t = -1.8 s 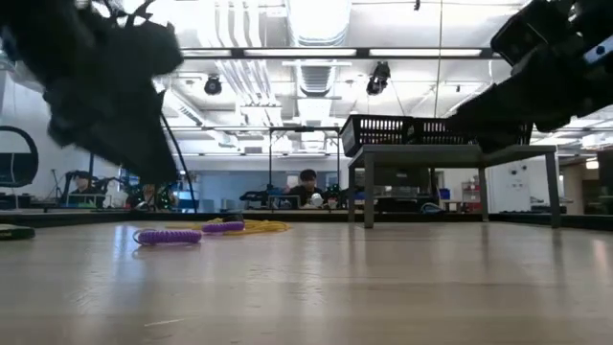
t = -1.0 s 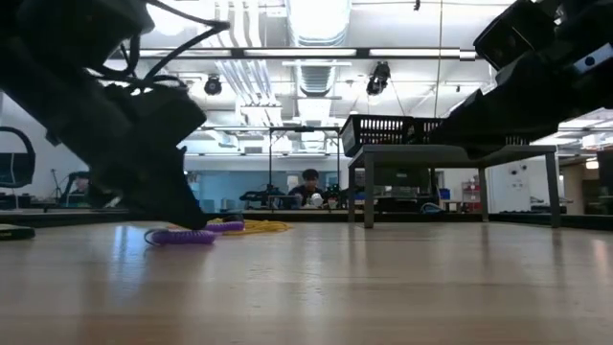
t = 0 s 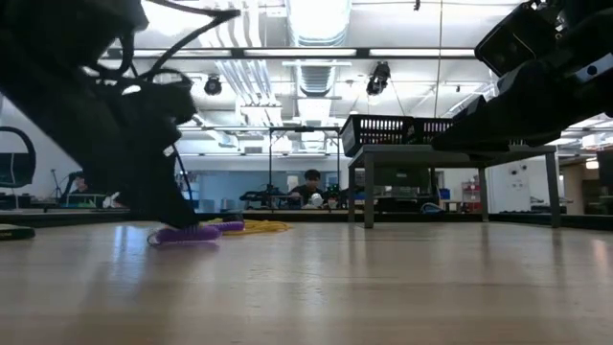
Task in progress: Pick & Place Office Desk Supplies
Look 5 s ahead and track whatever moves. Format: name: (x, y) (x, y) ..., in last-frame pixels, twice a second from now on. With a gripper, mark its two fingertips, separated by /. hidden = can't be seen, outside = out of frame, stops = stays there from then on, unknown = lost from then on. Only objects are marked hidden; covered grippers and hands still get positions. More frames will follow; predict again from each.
purple coil keychain: (187, 235) (217, 204) (258, 149) (375, 182) (408, 220) (431, 174) (454, 128) (469, 113) (478, 120) hidden hidden
robot's left gripper: (192, 230)/(197, 233) (187, 235)/(189, 237) (263, 148)/(264, 147) (376, 185)/(376, 184) (406, 219)/(407, 219) (411, 207)/(417, 203) (382, 167)/(405, 145) (351, 154)/(375, 140) (348, 157)/(372, 145) (345, 161)/(368, 151) (345, 161)/(368, 151)
robot's right gripper: (444, 140)/(434, 147) (444, 140)/(434, 147) (447, 144)/(435, 150) (459, 172)/(432, 164) (445, 237)/(421, 211) (432, 223)/(429, 221) (499, 194)/(496, 193) (472, 52)/(472, 52) (494, 98)/(494, 98) (489, 128)/(490, 128) (489, 112)/(492, 110)

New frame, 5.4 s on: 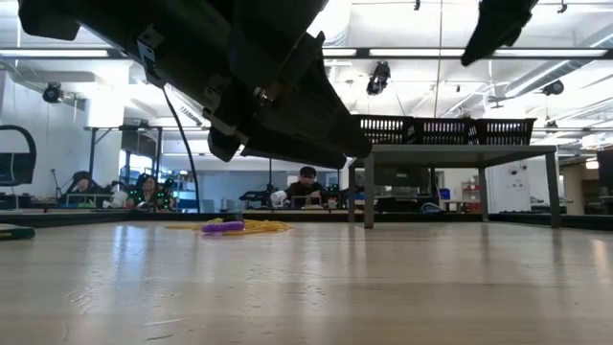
yellow rubber band: (193, 227) (193, 227) (193, 227) (193, 227) (193, 227) (202, 216) (233, 172) (292, 134) (382, 183) (385, 122) (364, 98)
robot's left gripper: (345, 162)/(368, 151) (233, 183)/(249, 185) (168, 185)/(184, 192) (184, 213)/(200, 211) (190, 228)/(204, 226) (204, 221)/(204, 221) (238, 138)/(238, 138) (309, 77)/(309, 77) (390, 150)/(390, 150) (389, 39)/(389, 39) (364, 58)/(364, 58)
robot's right gripper: (464, 63)/(465, 66) (539, 42)/(523, 50) (531, 152)/(515, 155) (523, 228)/(506, 226) (518, 212)/(503, 210) (521, 219)/(506, 218) (524, 227)/(510, 225) (484, 200)/(468, 200) (473, 154)/(457, 158) (522, 160)/(496, 166) (541, 197)/(517, 196)

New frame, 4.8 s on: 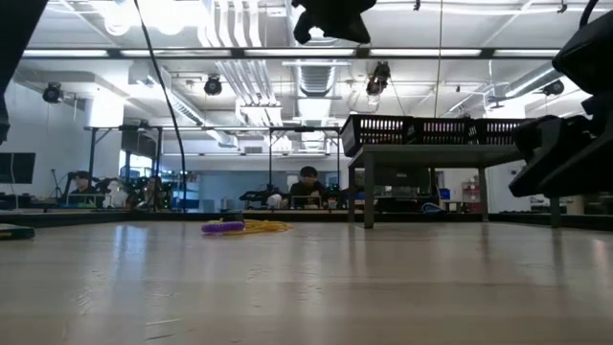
yellow rubber band: (368, 86) (362, 104) hidden hidden hidden hidden hidden hidden hidden hidden hidden
yellow and green crayon box: (6, 232) (6, 232) (6, 232) (6, 232) (6, 232) (6, 232) (43, 234) (104, 238) (128, 240) (201, 240) (274, 241)
robot's left gripper: (367, 43)/(367, 43) (361, 80)/(362, 80) (361, 84)/(373, 74) (300, 62)/(309, 56) (56, 130)/(61, 135) outside outside (199, 201)/(199, 201) (135, 180)/(135, 180) (251, 224)/(251, 224) (271, 171)/(271, 171)
robot's right gripper: (542, 193)/(516, 193) (541, 196)/(517, 195) (536, 194)/(514, 193) (539, 197)/(518, 196) (538, 197)/(520, 197) (535, 196)/(519, 196) (532, 196)/(520, 195) (528, 195)/(516, 195) stops

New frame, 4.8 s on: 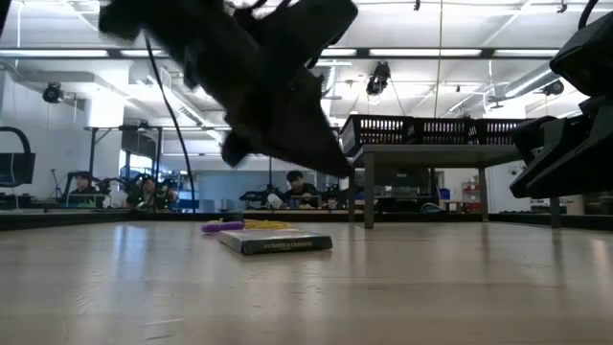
yellow and green crayon box: (274, 241) (274, 241) (285, 240) (326, 237) (361, 236) (385, 233) (400, 233) (418, 244) (418, 244) (419, 239) (423, 222)
robot's left gripper: (349, 175)/(349, 175) (191, 205)/(191, 205) (243, 245)/(243, 245) (302, 250)/(302, 250) (319, 244)/(319, 244) (344, 247)/(344, 247) (346, 249)/(346, 249) (358, 244)/(358, 244) (395, 212)/(395, 212) (391, 270)/(391, 270) (389, 272)/(389, 272)
robot's right gripper: (528, 195)/(515, 194) (508, 190)/(497, 192) (430, 181)/(417, 193) (391, 242)/(387, 256) (408, 221)/(401, 240) (452, 201)/(431, 226) (484, 176)/(449, 214) (462, 211)/(443, 224) (428, 217)/(419, 223) (432, 232)/(418, 244) (439, 189)/(420, 213)

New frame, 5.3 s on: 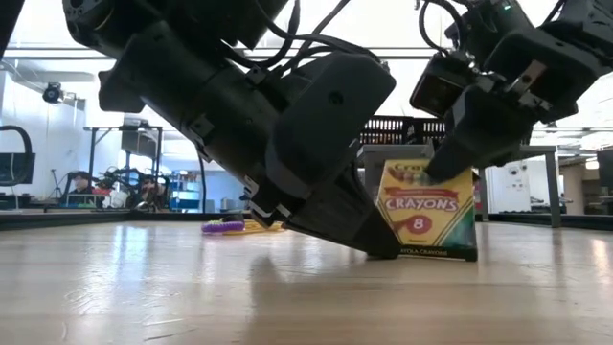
yellow and green crayon box: (424, 209) (441, 142) (442, 41) (428, 87) (428, 108) (426, 115) (428, 122) (429, 126) hidden hidden hidden
robot's left gripper: (388, 264)/(389, 264) (366, 186)/(366, 186) (365, 172)/(365, 172) (360, 180)/(360, 180) (360, 182)/(360, 182) (360, 182)/(360, 182) (360, 182)/(360, 182) (360, 182)/(360, 182) (360, 182)/(360, 182) (359, 183)/(360, 183) (269, 153)/(269, 153)
robot's right gripper: (430, 174)/(416, 192) (451, 130)/(449, 133) (443, 21)/(442, 22) (426, 81)/(425, 82) (428, 98)/(428, 99) (423, 108)/(422, 110) (426, 113)/(423, 119) (426, 121)/(422, 127) (418, 120)/(415, 126) (409, 76)/(408, 80) (457, 9)/(439, 22)

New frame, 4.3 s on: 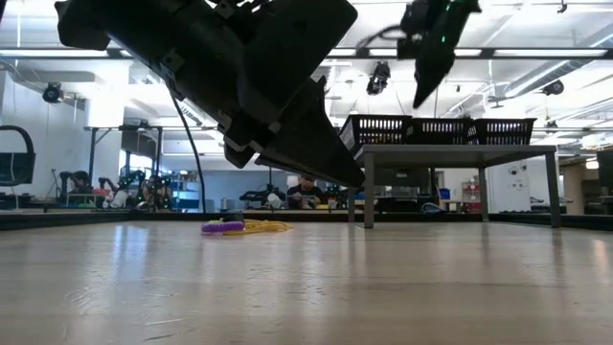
purple coil keychain: (223, 227) (223, 227) (223, 227) (223, 227) (218, 227) (260, 179) (351, 143) (409, 162) (418, 167) (443, 144) (463, 84)
robot's left gripper: (360, 182)/(360, 182) (311, 187)/(311, 187) (240, 151)/(240, 151) (219, 217)/(236, 221) (225, 232)/(233, 232) (240, 181)/(244, 179) (367, 125)/(368, 122) (425, 139)/(427, 135) (423, 143)/(426, 139) (374, 170)/(387, 152) (354, 160)/(374, 152)
robot's right gripper: (415, 106)/(414, 109) (422, 17)/(412, 27) (512, 66)/(482, 79) (508, 160)/(477, 161) (504, 164)/(477, 164) (505, 171)/(483, 171) (463, 156)/(443, 158) (452, 144)/(427, 144) (438, 169)/(428, 167) (462, 182)/(459, 182) (468, 54)/(468, 54)

